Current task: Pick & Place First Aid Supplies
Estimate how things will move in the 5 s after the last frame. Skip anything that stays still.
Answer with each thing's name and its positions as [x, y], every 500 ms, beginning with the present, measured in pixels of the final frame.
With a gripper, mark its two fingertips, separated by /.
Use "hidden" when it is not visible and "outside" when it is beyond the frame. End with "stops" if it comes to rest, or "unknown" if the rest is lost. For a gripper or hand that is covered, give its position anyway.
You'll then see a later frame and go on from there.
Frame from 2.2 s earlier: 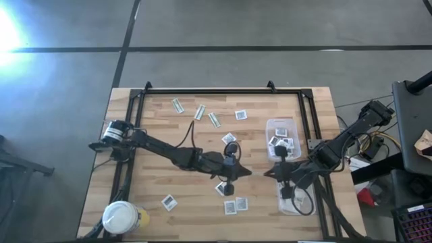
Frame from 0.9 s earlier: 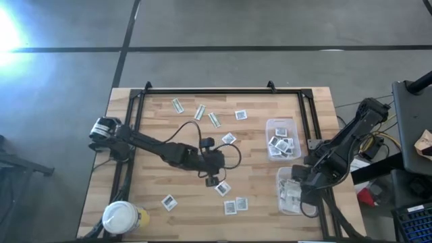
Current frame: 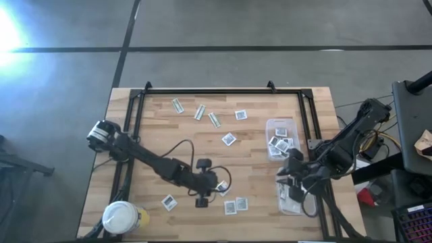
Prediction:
square white wipe packet: [223, 188] [223, 188] [223, 188] [223, 187] [223, 187] [223, 187] [223, 186] [223, 184] [227, 178] [244, 161] [269, 134]
robot's left gripper: [218, 183]/[217, 189] [216, 186]/[216, 192] [216, 186]/[216, 193] [217, 181]/[217, 187] [215, 181]/[216, 187] [215, 180]/[216, 186] [215, 179]/[216, 184] [214, 179]/[215, 185] [214, 180]/[215, 185] [208, 162]/[209, 168] [206, 153]/[207, 160]
robot's right gripper: [278, 181]/[278, 175] [260, 179]/[261, 173] [245, 185]/[245, 179] [236, 188]/[235, 182] [235, 187]/[232, 182] [232, 189]/[229, 184] [228, 189]/[225, 184] [225, 183]/[222, 179] [229, 178]/[229, 178] [245, 163]/[245, 163] [271, 136]/[271, 136]

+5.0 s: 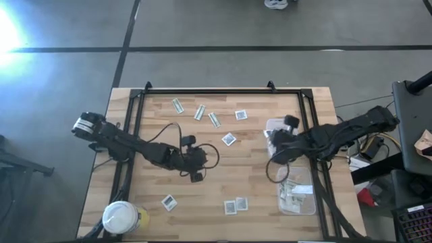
square white wipe packet: [269, 134] [277, 142] [277, 144] [277, 145] [277, 145] [277, 145] [277, 145] hidden hidden hidden hidden
wrapped adhesive bandage: [200, 112] [200, 112] [200, 112] [200, 112] [200, 112] hidden [200, 112] [200, 112] [199, 115] [205, 132] [210, 144]
robot's left gripper: [206, 153]/[207, 160] [198, 130]/[200, 135] [193, 115]/[196, 120] [194, 106]/[198, 114] [199, 110]/[203, 118] [197, 110]/[202, 117] [193, 113]/[198, 119] [193, 116]/[194, 118] [197, 117]/[197, 117] [202, 136]/[202, 136] [208, 140]/[208, 140]
robot's right gripper: [271, 136]/[271, 136] [284, 133]/[284, 133] [284, 136]/[285, 135] [280, 136]/[283, 132] [280, 134]/[282, 130] [279, 133]/[282, 130] [277, 134]/[279, 131] [277, 139]/[279, 137] [277, 141]/[279, 139] [277, 141]/[278, 139] [269, 140]/[270, 138]

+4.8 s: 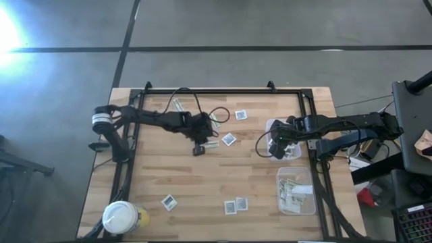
wrapped adhesive bandage: [210, 144] [210, 144] [210, 144] [211, 144] [213, 143] [225, 143] [236, 141] [239, 139] [240, 138] [248, 138] [268, 150]
robot's left gripper: [207, 142]/[207, 142] [207, 140]/[207, 140] [206, 140]/[206, 148] [204, 141]/[205, 147] [205, 144]/[205, 144] [220, 144]/[220, 144] [232, 139]/[232, 139] [235, 139]/[235, 139] [238, 137]/[238, 137] [238, 136]/[239, 138] [233, 130]/[234, 137]
robot's right gripper: [275, 141]/[277, 139] [259, 142]/[260, 140] [259, 143]/[260, 139] [259, 142]/[260, 140] [259, 143]/[260, 140] [259, 145]/[259, 143] [247, 146]/[248, 139] [244, 140]/[247, 131] [243, 136]/[244, 134] [249, 138]/[249, 138] [272, 149]/[272, 148]

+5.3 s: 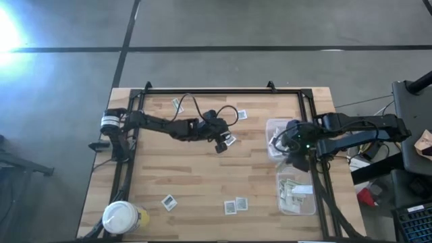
wrapped adhesive bandage: [281, 163] [291, 173] [290, 177] [289, 181] stops
square white wipe packet: [229, 139] [229, 139] [228, 140] [227, 140] [226, 151] [226, 157] [225, 157] [225, 157] hidden hidden hidden
robot's left gripper: [227, 127]/[229, 133] [227, 131]/[228, 137] [228, 134]/[229, 140] [226, 135]/[228, 140] [224, 150]/[225, 155] [225, 152]/[225, 158] [215, 149]/[214, 155] [201, 133]/[202, 139] [192, 125]/[194, 131] [191, 126]/[193, 132] [189, 127]/[191, 134]
robot's right gripper: [286, 163]/[286, 163] [295, 173]/[295, 173] [295, 178]/[295, 175] [292, 178]/[292, 175] [256, 164]/[255, 160] [248, 163]/[247, 158] [242, 162]/[241, 156] [232, 160]/[231, 155] [229, 164]/[227, 158] [229, 162]/[227, 158] [228, 158]/[228, 158]

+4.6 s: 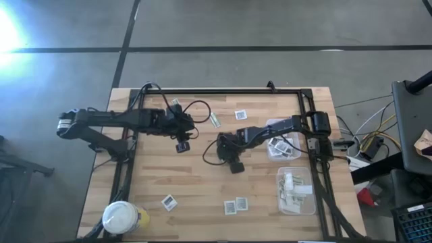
square white wipe packet: [169, 202] [169, 202] [169, 202] [169, 202] [169, 202] [169, 202] [169, 202] [169, 202] [169, 202] [169, 200] [181, 187]
robot's left gripper: [191, 126]/[192, 133] [189, 127]/[191, 134] [187, 133]/[188, 139] [188, 153]/[189, 159] [188, 174]/[188, 181] [182, 192]/[183, 197] [173, 193]/[176, 201] [167, 194]/[172, 201] [164, 193]/[170, 200] [162, 190]/[165, 193] [166, 189]/[166, 189]
robot's right gripper: [229, 162]/[227, 158] [228, 158]/[228, 158] [238, 151]/[238, 151] [262, 133]/[262, 133] [275, 134]/[275, 134] [276, 138]/[278, 134] [273, 137]/[275, 130] stops

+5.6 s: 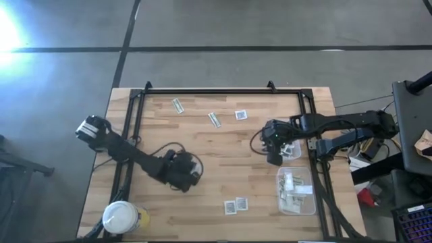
square white wipe packet: [196, 171] [216, 146] [225, 138] [228, 136] [232, 134] [244, 128] [274, 129] [279, 138] [278, 139] stops
robot's left gripper: [193, 164]/[193, 164] [214, 142]/[214, 142] [222, 133]/[222, 133] [231, 130]/[231, 130] [233, 130]/[233, 130] [231, 130]/[233, 132] [221, 117]/[226, 123] [215, 113]/[219, 119] [215, 112]/[219, 117] [216, 112]/[218, 118] [216, 122]/[217, 128]
robot's right gripper: [263, 150]/[264, 146] [249, 154]/[248, 151] [238, 140]/[239, 133] [234, 139]/[235, 130] [235, 135]/[235, 135] [247, 130]/[247, 130] [272, 129]/[272, 129] [280, 132]/[281, 130] [281, 131]/[284, 126] stops

